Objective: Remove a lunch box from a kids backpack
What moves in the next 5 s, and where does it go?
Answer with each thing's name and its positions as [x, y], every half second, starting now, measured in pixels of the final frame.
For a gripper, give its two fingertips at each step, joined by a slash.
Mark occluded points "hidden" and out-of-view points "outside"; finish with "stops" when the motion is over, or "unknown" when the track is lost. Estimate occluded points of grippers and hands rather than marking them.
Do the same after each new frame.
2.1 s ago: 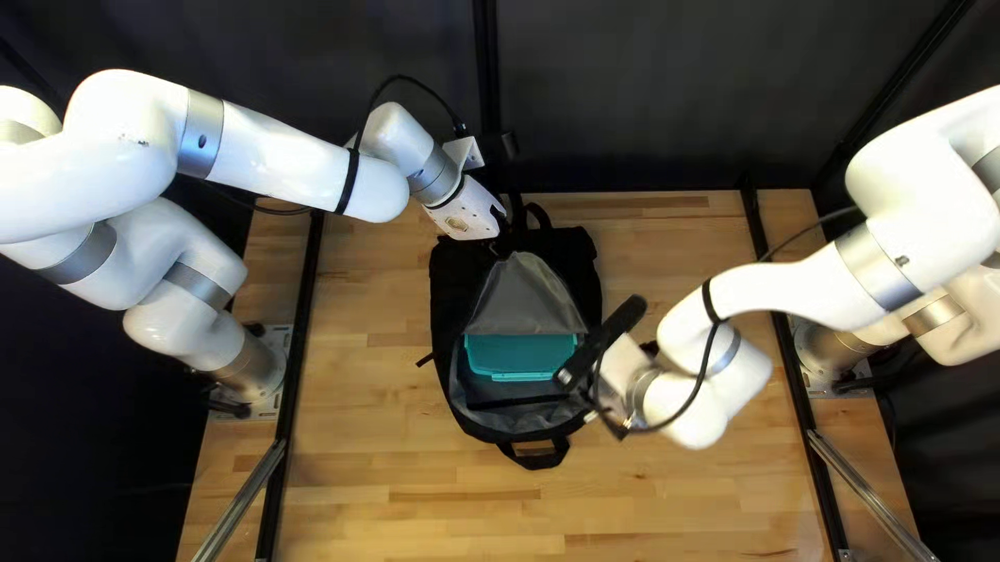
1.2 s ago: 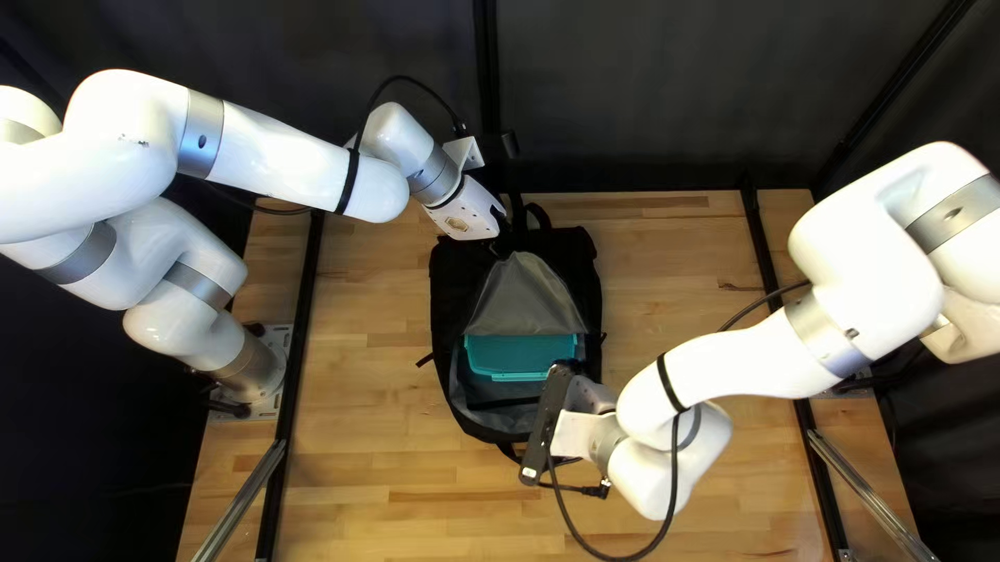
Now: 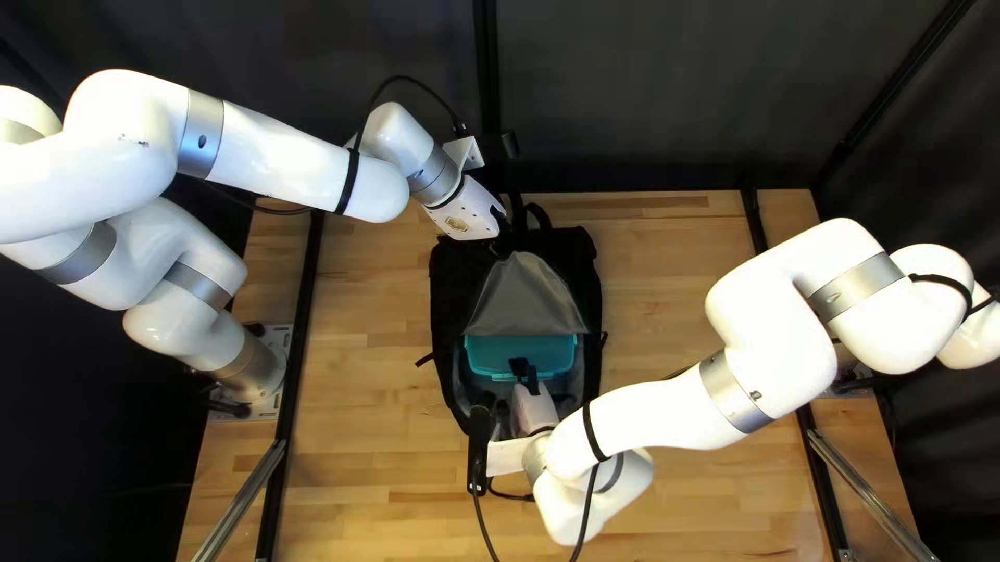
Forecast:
robot's right gripper: [513, 381]/[513, 380] [519, 371]/[519, 371] [512, 367]/[512, 367] [515, 377]/[528, 335] [543, 374]/[566, 326] [526, 400]/[546, 352] [514, 405]/[526, 357] [512, 405]/[519, 362] [513, 390]/[519, 349] [514, 370]/[514, 368] [523, 365]/[523, 364]

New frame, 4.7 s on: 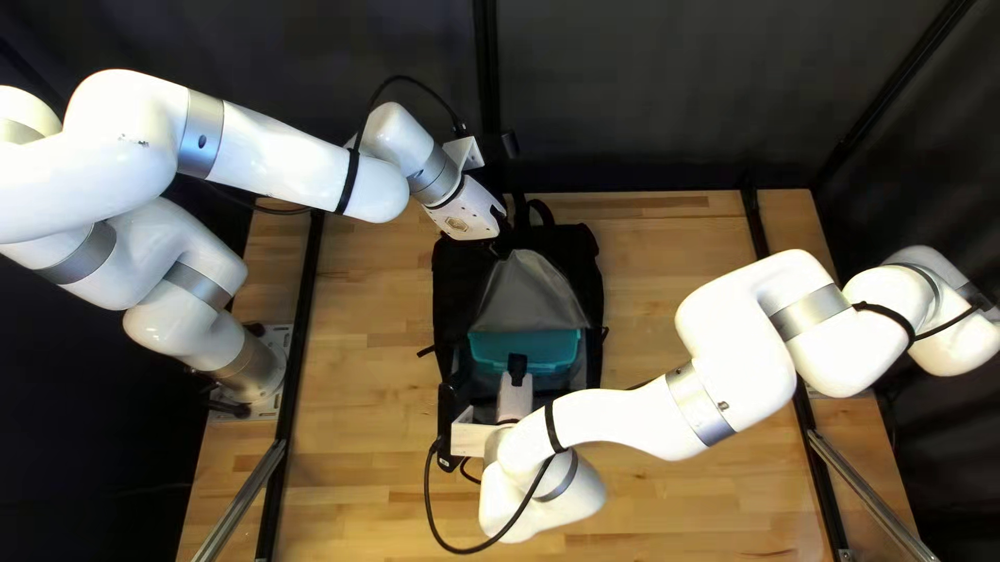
teal lunch box: [523, 323] [533, 325] [533, 339] [549, 334] [559, 337] [557, 356] [556, 368] stops
robot's right gripper: [515, 369]/[515, 367] [528, 363]/[528, 363] [522, 381]/[522, 380] [548, 370]/[548, 370] [569, 360]/[569, 360] [586, 358]/[586, 358] [588, 384]/[611, 334] [595, 387]/[619, 334] [586, 405]/[607, 349] [588, 476]/[590, 416] [599, 480]/[592, 429]

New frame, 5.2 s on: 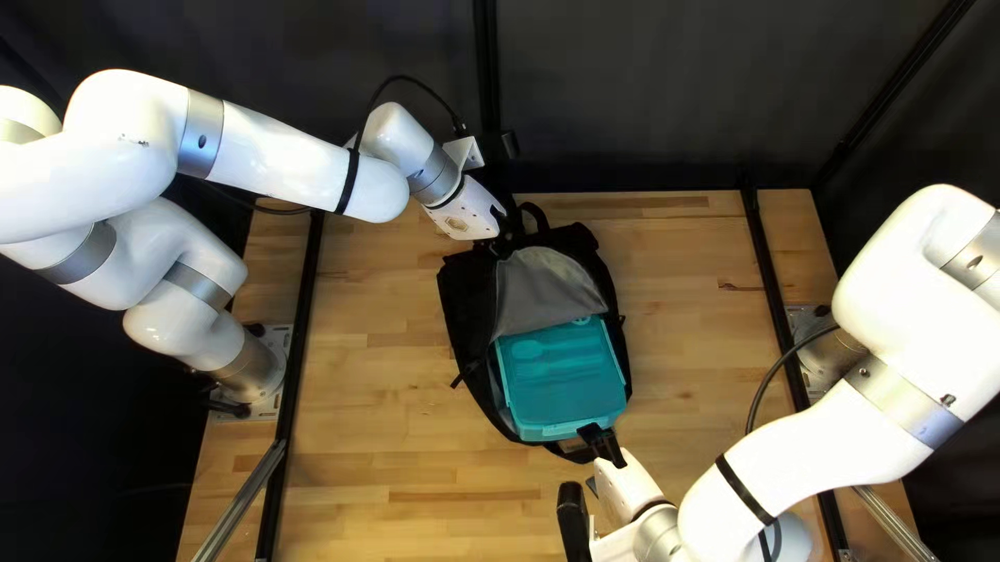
teal lunch box: [559, 375] [559, 375] [559, 375] [566, 374] [600, 368] [646, 360] [708, 334] [721, 312] [715, 298] stops
robot's right gripper: [596, 480]/[586, 433] [578, 459]/[567, 416] [566, 424]/[566, 424] [580, 420]/[580, 420] [622, 419]/[622, 419] [664, 409]/[664, 409] [720, 382]/[720, 382] [736, 358]/[736, 358] [719, 346]/[719, 346] stops

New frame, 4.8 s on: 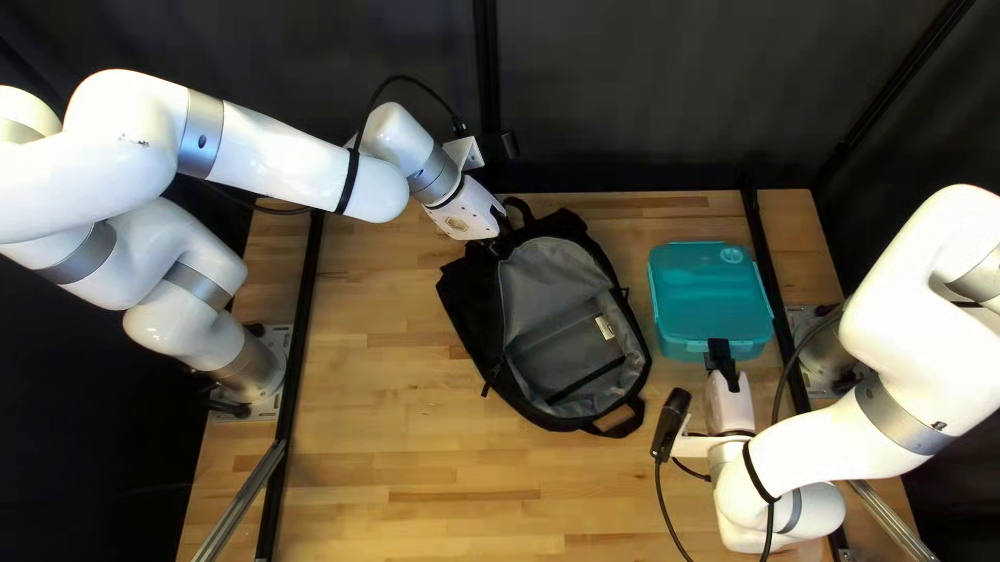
teal lunch box: [709, 300] [714, 307] [720, 323] [718, 338] [715, 352] stops
robot's left gripper: [504, 249]/[504, 249] [504, 249]/[504, 249] [504, 249]/[504, 249] [504, 249]/[504, 249] [504, 249]/[504, 249] [504, 249]/[504, 249] [504, 249]/[504, 249] [504, 249]/[504, 249] [480, 247]/[521, 244] stops
robot's right gripper: [713, 348]/[713, 348] [716, 374]/[727, 345] [727, 379]/[742, 348] [730, 398]/[747, 364] [717, 434]/[730, 395] [720, 422]/[737, 377] [725, 413]/[751, 366] [735, 369]/[776, 319] [737, 310]/[790, 257] [736, 308]/[789, 256] [744, 293]/[801, 241]

